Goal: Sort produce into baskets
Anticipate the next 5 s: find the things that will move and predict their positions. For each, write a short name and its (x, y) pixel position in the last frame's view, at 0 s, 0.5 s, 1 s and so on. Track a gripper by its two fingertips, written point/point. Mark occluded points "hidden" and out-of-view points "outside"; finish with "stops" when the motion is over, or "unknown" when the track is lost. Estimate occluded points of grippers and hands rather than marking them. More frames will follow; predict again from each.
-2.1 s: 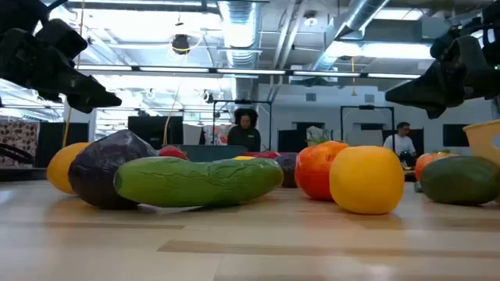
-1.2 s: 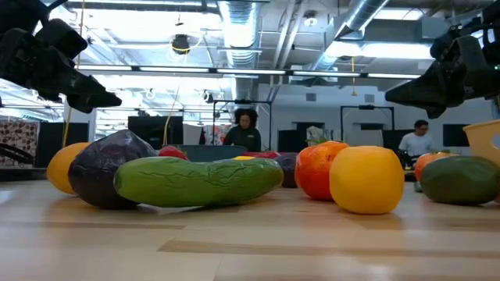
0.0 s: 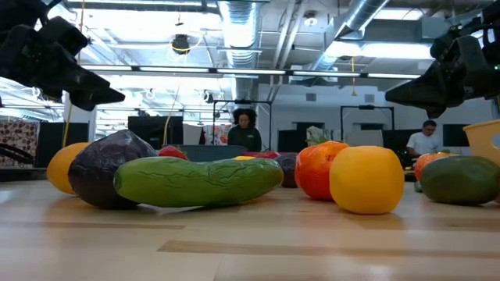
small red fruit: (172, 162) (172, 162) (172, 162) (172, 162) (172, 162) (172, 162) (172, 162) (172, 162) (172, 162) (173, 155) (166, 130)
robot's left gripper: (122, 99)/(108, 87) (123, 106)/(120, 86) (125, 105)/(121, 90) (136, 81)/(131, 67) (169, 79)/(170, 70) (182, 101)/(183, 95) (179, 129)/(180, 125) (174, 156)/(172, 160) (172, 165)/(170, 170) (173, 164)/(172, 168) (165, 121)/(168, 125)

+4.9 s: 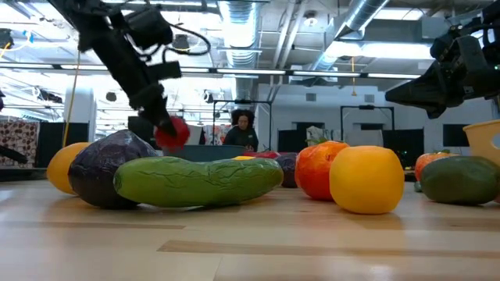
small red fruit: (172, 133) (145, 116) hidden hidden hidden hidden hidden hidden hidden hidden hidden
robot's left gripper: (171, 129)/(173, 134) (139, 116)/(151, 119) (128, 132)/(143, 135) (132, 132)/(149, 134) (172, 104)/(175, 92) (178, 112)/(170, 103) (172, 151)/(156, 151) (174, 177)/(160, 182) (173, 182)/(163, 185) (170, 183)/(165, 185) (165, 182)/(162, 183)

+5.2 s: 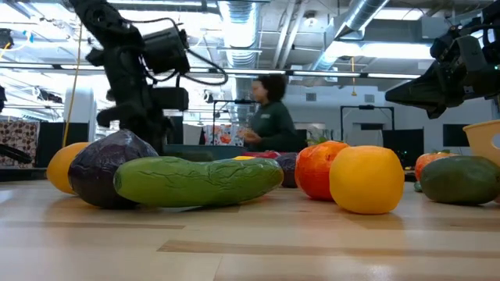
small dark green cucumber: (181, 162) (212, 99) (207, 107) (203, 126) hidden hidden hidden hidden hidden hidden hidden
robot's left gripper: (162, 169)/(158, 169) (201, 107)/(201, 108) (194, 111)/(195, 113) (188, 137)/(188, 143) (188, 137)/(188, 145) (203, 121)/(204, 129) stops
robot's right gripper: (387, 95)/(386, 98) (387, 95)/(386, 98) (387, 95)/(386, 98) (387, 94)/(386, 98) (390, 82)/(388, 86) (390, 69)/(386, 77) (390, 58)/(381, 82) (393, 11)/(384, 34) (392, 38)/(394, 55) (389, 64)/(405, 85) (409, 106)/(445, 118)

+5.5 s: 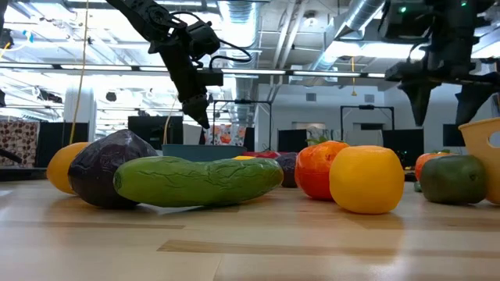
red-orange tomato: (438, 172) (438, 172) (438, 172) (438, 172) (440, 172) (444, 172) (445, 173) (447, 173) (449, 173) stops
robot's right gripper: (418, 128)/(461, 132) (423, 145)/(468, 144) (420, 152)/(464, 149) (422, 152)/(456, 149) (424, 160)/(464, 157) (425, 166)/(465, 164) (413, 150)/(454, 149) (427, 149)/(473, 145) (433, 154)/(486, 151) (438, 155)/(491, 152) (434, 156)/(484, 153)

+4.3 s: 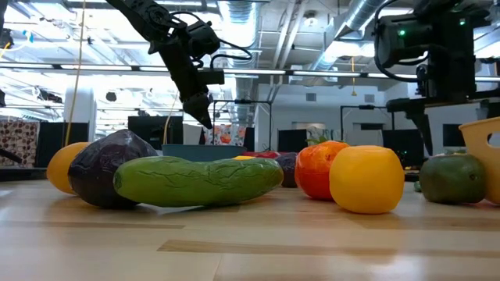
red-orange tomato: (452, 174) (452, 174) (452, 174) (452, 174) (452, 174) (452, 174) (453, 174) (453, 174) (453, 174) (451, 172) (429, 157)
robot's right gripper: (433, 155)/(485, 153) (434, 156)/(484, 153) (434, 156)/(484, 153) (431, 156)/(480, 153) (430, 156)/(479, 153) (431, 154)/(479, 151) (429, 153)/(483, 149) (427, 152)/(487, 149) (432, 169)/(492, 162) (434, 176)/(486, 169) (406, 157)/(447, 151)

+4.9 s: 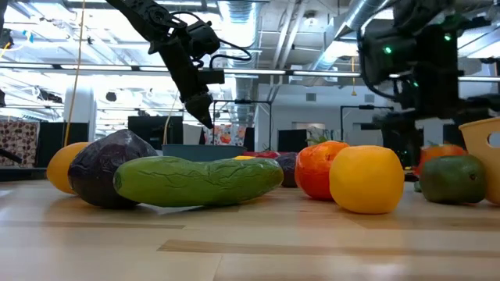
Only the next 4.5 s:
red-orange tomato: (442, 166) (377, 121) (316, 96) (293, 88) (287, 88) (286, 87) (286, 87) (285, 84) (284, 80) (284, 78)
robot's left gripper: (209, 122)/(211, 128) (209, 122)/(211, 128) (210, 122)/(212, 127) (219, 121)/(218, 126) (246, 102)/(243, 110) (252, 91)/(249, 102) (253, 88)/(249, 100) (268, 74)/(263, 91) (278, 67)/(268, 86) (283, 63)/(270, 83)
robot's right gripper: (417, 165)/(461, 158) (356, 120)/(388, 120) (295, 89)/(319, 98) (280, 80)/(299, 90) (278, 80)/(294, 93) (277, 77)/(292, 93) (277, 77)/(292, 93) (277, 74)/(290, 92) (277, 66)/(286, 89) (278, 64)/(285, 87)

